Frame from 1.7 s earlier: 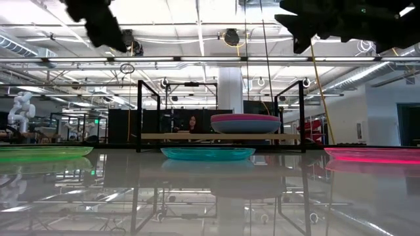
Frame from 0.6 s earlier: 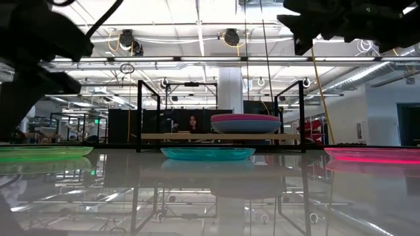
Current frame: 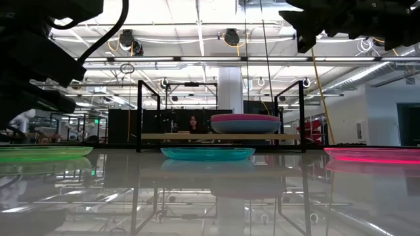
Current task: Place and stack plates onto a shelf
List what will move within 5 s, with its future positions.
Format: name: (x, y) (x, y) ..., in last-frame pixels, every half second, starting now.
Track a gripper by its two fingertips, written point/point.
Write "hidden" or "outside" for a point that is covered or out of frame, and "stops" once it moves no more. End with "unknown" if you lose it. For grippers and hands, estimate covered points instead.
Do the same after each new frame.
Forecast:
dark green plate: hidden (46, 46) (191, 38) (244, 69) (245, 97) (244, 105) (245, 112) stops
robot's left gripper: outside (23, 95)/(21, 94) (195, 46)/(195, 46) (218, 76)/(218, 75) (222, 98)/(223, 97) (222, 94)/(224, 93) (220, 92)/(225, 89) (205, 16)/(207, 12) (167, 9)/(168, 1) (157, 28)/(156, 20) (157, 28)/(156, 20)
robot's right gripper: (286, 1)/(279, 12) outside/(279, 9) outside outside outside outside outside outside outside (288, 4)/(281, 14) (288, 7)/(282, 18)

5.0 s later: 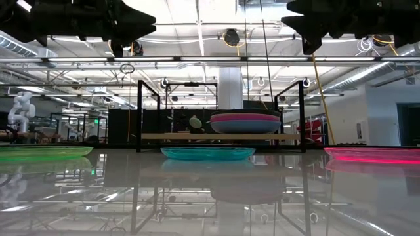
translucent pink plate: (379, 155) (379, 155) (379, 155) (379, 155) (379, 155) (360, 153) (276, 90) (210, 58) (190, 97) (184, 117) (184, 120)
robot's left gripper: (157, 28)/(156, 20) (157, 28)/(156, 21) (157, 29)/(156, 21) (156, 31)/(156, 23) (156, 31)/(156, 23) (156, 31)/(156, 24) (156, 32)/(156, 24) (144, 12)/(143, 4) (143, 19)/(143, 12) stops
robot's right gripper: (288, 7)/(282, 18) (298, 33)/(292, 43) (336, 91)/(326, 96) (366, 132)/(354, 133) (373, 154)/(367, 152) (369, 148)/(369, 148) (266, 52)/(266, 52) (211, 43)/(211, 43) (187, 90)/(187, 90) (185, 113)/(185, 113) (187, 113)/(187, 113)

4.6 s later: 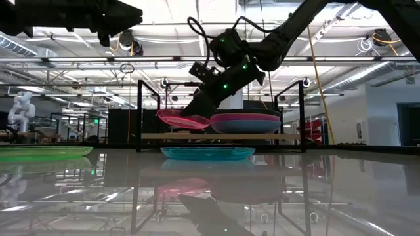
translucent pink plate: (184, 119) (184, 120) (184, 120) (184, 121) (183, 128) stops
robot's left gripper: (143, 19)/(143, 13) (143, 22)/(144, 15) (145, 25)/(145, 20) (147, 29)/(148, 23) (147, 29)/(148, 24) (147, 29)/(148, 24) (149, 51)/(151, 47) (125, 94)/(129, 93) (77, 118)/(78, 120) (71, 137)/(72, 141) (68, 150)/(69, 156)
robot's right gripper: (186, 113)/(186, 113) (187, 114)/(187, 114) (187, 114)/(187, 114) (183, 113)/(183, 113) (177, 93)/(178, 93) (186, 90)/(184, 90) (219, 116)/(216, 112) (257, 53)/(255, 53) (280, 9)/(277, 13) (284, 9)/(280, 14) (287, 11)/(284, 16)

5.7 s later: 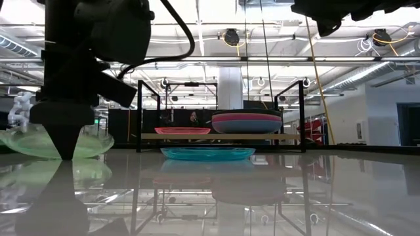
translucent green plate: (56, 142) (114, 122) (160, 106) (178, 106) (183, 119) (183, 129) stops
robot's left gripper: (67, 159)/(66, 160) (98, 141)/(98, 142) (163, 92)/(163, 92) (177, 103)/(177, 103) (181, 112)/(181, 112) (182, 111)/(182, 114) (184, 61)/(186, 61) (163, 26)/(162, 18) (160, 29)/(158, 21) (160, 33)/(158, 25) (160, 34)/(158, 26)
robot's right gripper: (297, 4)/(292, 10) (303, 23)/(298, 30) (305, 23)/(301, 31) (304, 18)/(300, 26) (304, 18)/(300, 26) (304, 19)/(300, 26) (333, 4)/(322, 14) (303, 40)/(299, 47) (331, 79)/(325, 86) (374, 91)/(365, 99) outside

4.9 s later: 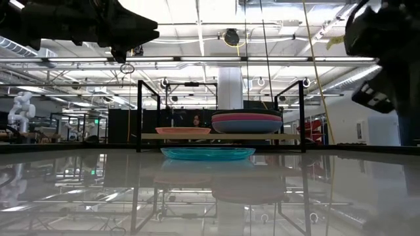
translucent orange plate: hidden hidden hidden hidden hidden (228, 72) (214, 85) (200, 98) (190, 109) (186, 122) (183, 129)
robot's left gripper: (160, 34)/(158, 25) (159, 37)/(157, 29) (159, 39)/(157, 31) (159, 40)/(157, 31) (159, 40)/(157, 32) (159, 42)/(158, 35) (161, 36)/(160, 29) (161, 28)/(162, 22) (162, 38)/(163, 32) (162, 42)/(164, 36) (166, 58)/(165, 57)
robot's right gripper: (416, 105)/(403, 113) outside outside outside (301, 97)/(301, 97) (251, 72)/(251, 72) (221, 67)/(221, 67) (209, 93)/(209, 93) (211, 97)/(211, 98) (207, 92)/(211, 95) (220, 33)/(221, 37)

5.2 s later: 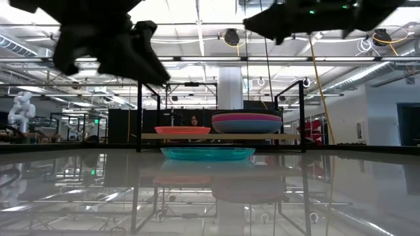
translucent teal plate: (208, 153) (208, 153) (212, 153) (196, 104) (185, 103) (184, 119) (184, 122) (183, 125) stops
robot's left gripper: (169, 75)/(163, 80) (191, 137)/(180, 148) (191, 157)/(187, 162) (193, 96)/(193, 96) (183, 105)/(183, 105) (185, 116)/(185, 116) (182, 114)/(182, 118) (179, 10)/(181, 1) (128, 3)/outside (109, 33)/(103, 21) (107, 37)/(101, 24)
robot's right gripper: (243, 21)/(243, 25) (271, 41)/(270, 45) (272, 43)/(272, 47) (272, 38)/(272, 42) (272, 40)/(272, 44) (272, 42)/(272, 46) (272, 43)/(272, 47) (275, 41)/(274, 45) (306, 19)/(304, 23) (321, 33)/(317, 37) (316, 53)/(314, 57)

